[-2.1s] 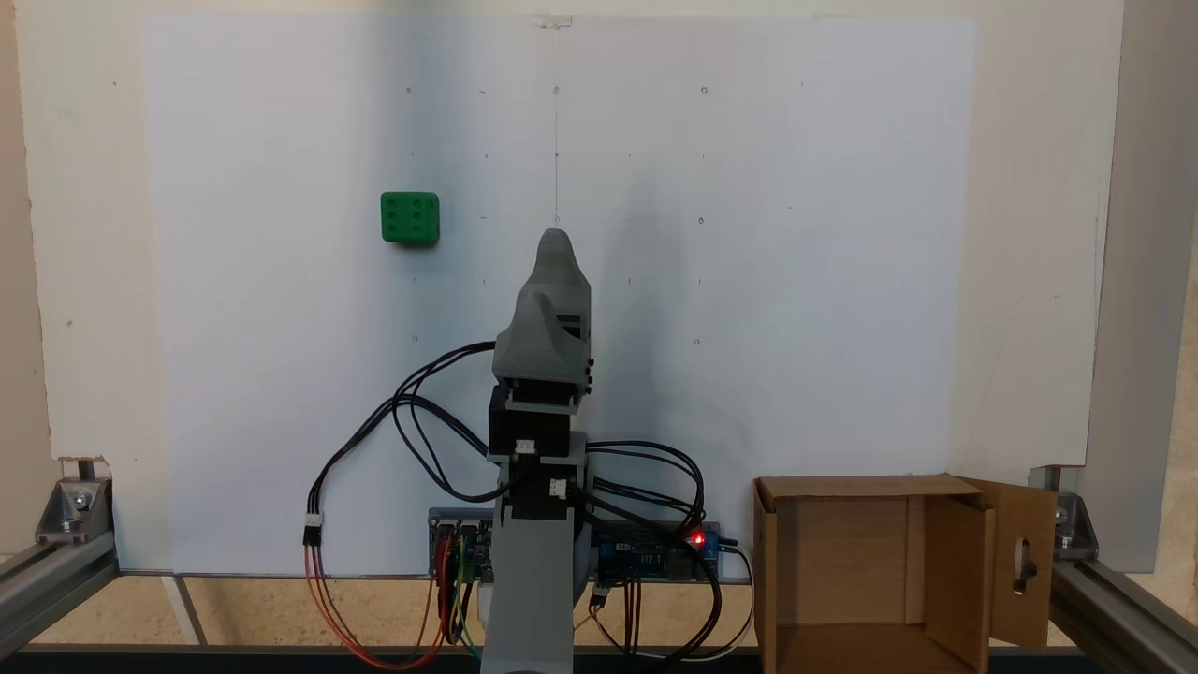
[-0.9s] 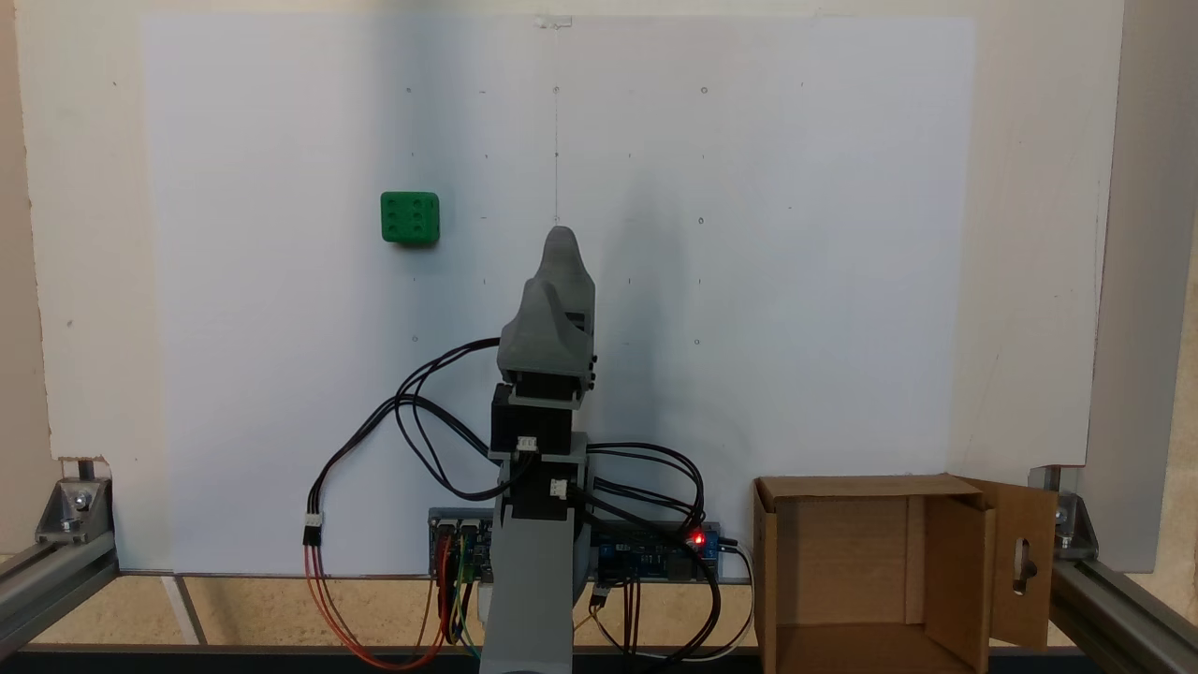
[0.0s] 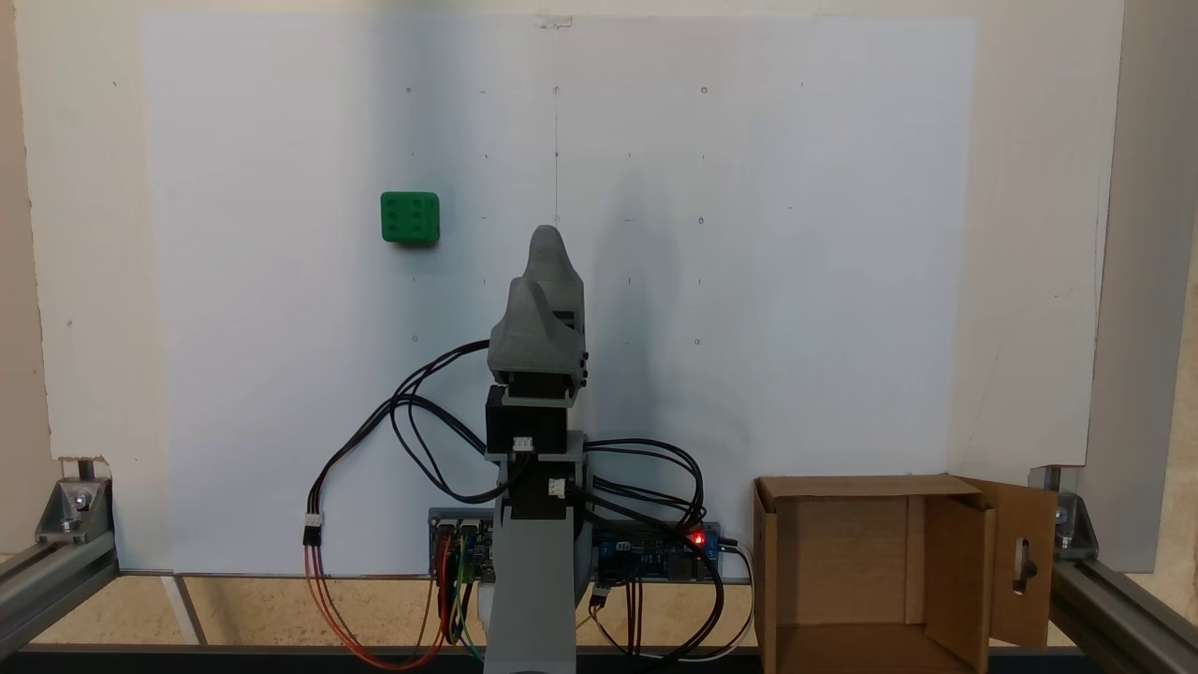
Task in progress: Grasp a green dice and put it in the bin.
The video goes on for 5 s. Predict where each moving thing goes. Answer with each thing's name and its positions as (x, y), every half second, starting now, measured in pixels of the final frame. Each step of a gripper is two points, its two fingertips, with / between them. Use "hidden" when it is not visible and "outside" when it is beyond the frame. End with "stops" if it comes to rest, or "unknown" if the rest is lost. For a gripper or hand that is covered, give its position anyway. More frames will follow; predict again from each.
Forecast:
gripper: (497, 352)/(520, 293) (497, 351)/(520, 292) (496, 296)/(520, 256) (468, 150)/(497, 166) (432, 142)/(445, 211) (426, 172)/(426, 256) (313, 139)/(324, 225) (322, 124)/(331, 207) (363, 143)/(366, 219) (364, 133)/(368, 208) (368, 132)/(371, 207)

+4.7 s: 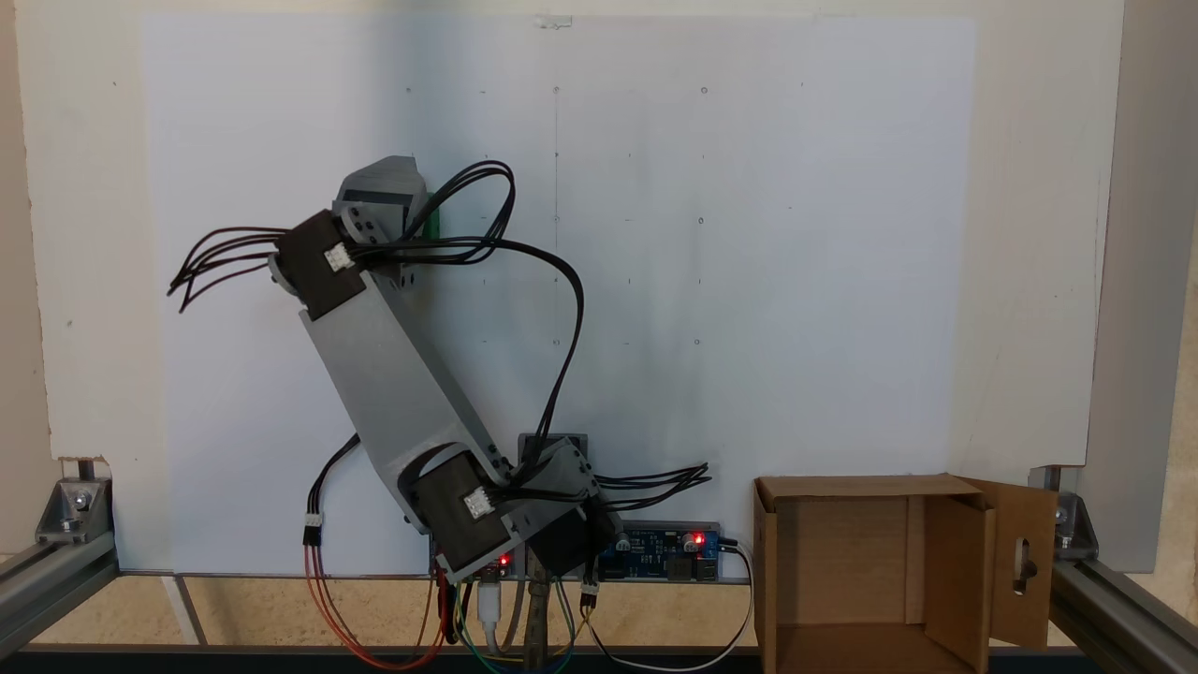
green dice: (410, 217) (410, 217) hidden hidden hidden hidden (824, 408) (864, 476) (905, 544) (897, 566) (880, 575)
gripper: (366, 135)/(370, 210) (378, 136)/(380, 209) (384, 138)/(385, 209) (385, 166)/(386, 202) (390, 154)/(388, 192) (590, 132)/(567, 164) (936, 371)/(896, 381) (947, 548)/(908, 552) (963, 573)/(901, 577) (1102, 463)/(1009, 455) (653, 130)/(631, 181)

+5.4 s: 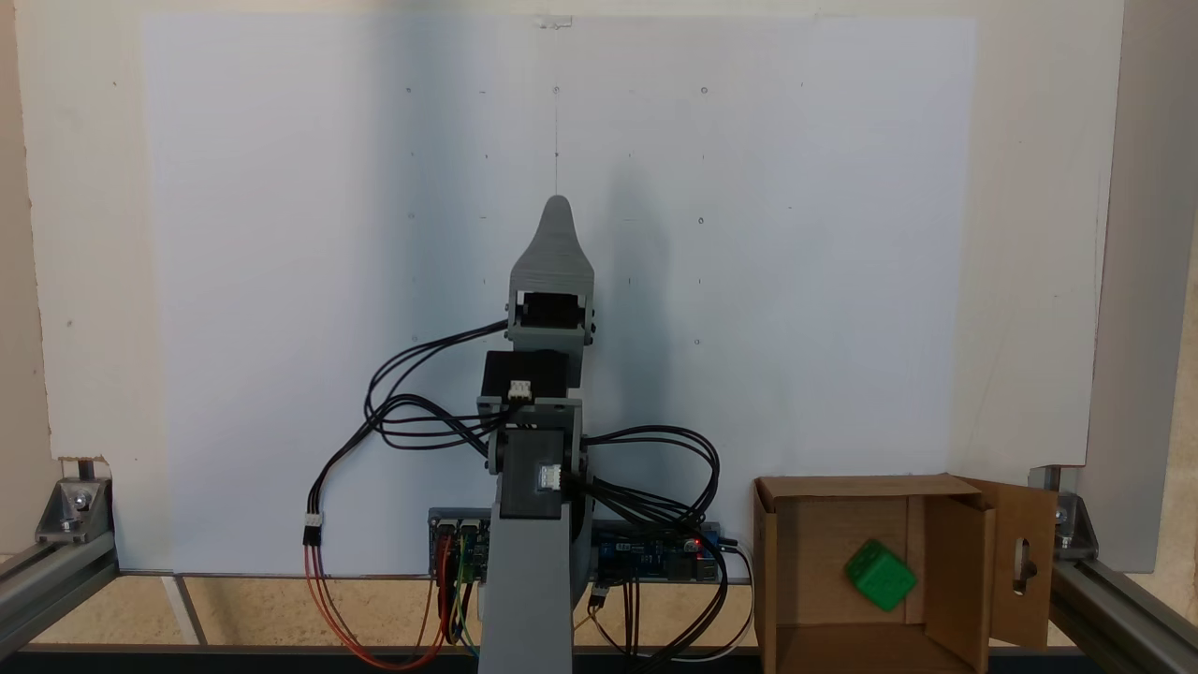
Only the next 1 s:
gripper: (535, 170)/(538, 214) (534, 198)/(538, 211) (530, 281)/(533, 257)

